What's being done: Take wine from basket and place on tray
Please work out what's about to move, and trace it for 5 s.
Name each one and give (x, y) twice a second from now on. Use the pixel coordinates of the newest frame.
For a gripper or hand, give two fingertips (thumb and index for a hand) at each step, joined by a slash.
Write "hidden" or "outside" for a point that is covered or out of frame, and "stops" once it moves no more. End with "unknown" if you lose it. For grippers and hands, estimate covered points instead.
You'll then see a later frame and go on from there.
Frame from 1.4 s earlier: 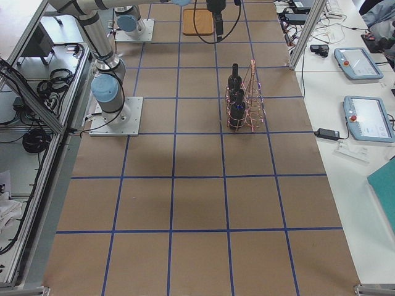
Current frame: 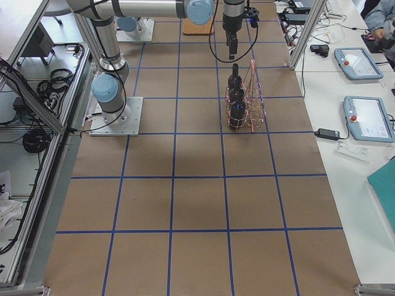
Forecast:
dark wine bottle: (236, 99) (236, 99) (236, 99) (236, 99) (238, 95) (239, 90) (224, 79) (209, 68) (205, 55) (199, 41) (195, 36)
human hand: (378, 38)/(375, 36) outside outside outside outside (346, 11)/(343, 7) (344, 10)/(341, 7) stops
robot's right gripper: (230, 47)/(232, 60) (240, 66)/(243, 79) (240, 75)/(243, 87) (237, 81)/(238, 89) (237, 83)/(238, 88) (240, 72)/(241, 77) (231, 53)/(232, 58) (210, 48)/(210, 52) (204, 36)/(204, 39) (198, 25)/(197, 28) (193, 16)/(191, 20)

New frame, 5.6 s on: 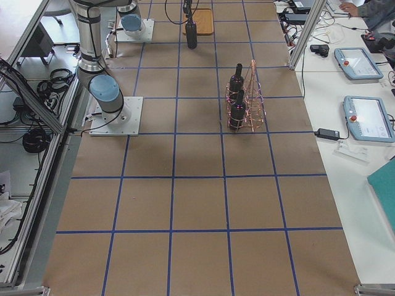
robot's left gripper: outside outside outside outside outside/(196, 1) (198, 4)/(195, 11) (196, 11)/(193, 17) (195, 12)/(193, 17) (194, 14)/(193, 17) (194, 14)/(193, 17) (196, 9)/(194, 11)
robot's right gripper: (190, 15)/(188, 19) (191, 8)/(188, 17) (198, 0)/(194, 12) (205, 6)/(202, 18) (210, 21)/(210, 32) stops

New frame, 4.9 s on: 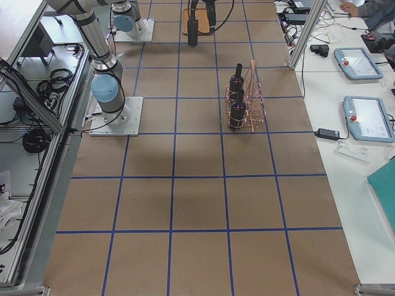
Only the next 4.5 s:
dark wine bottle: (193, 29) (194, 19) (196, 9) (197, 5) (197, 8) stops
human hand: (343, 10)/(339, 7) (343, 10)/(339, 7) (343, 10)/(339, 7) (343, 10)/(340, 6) (345, 9)/(342, 5) (344, 9)/(340, 6) (343, 10)/(339, 7) (345, 10)/(341, 7) (347, 12)/(344, 9) (348, 15)/(345, 12)
robot's left gripper: (195, 12)/(194, 14) outside/(198, 2) outside outside outside outside outside outside outside outside

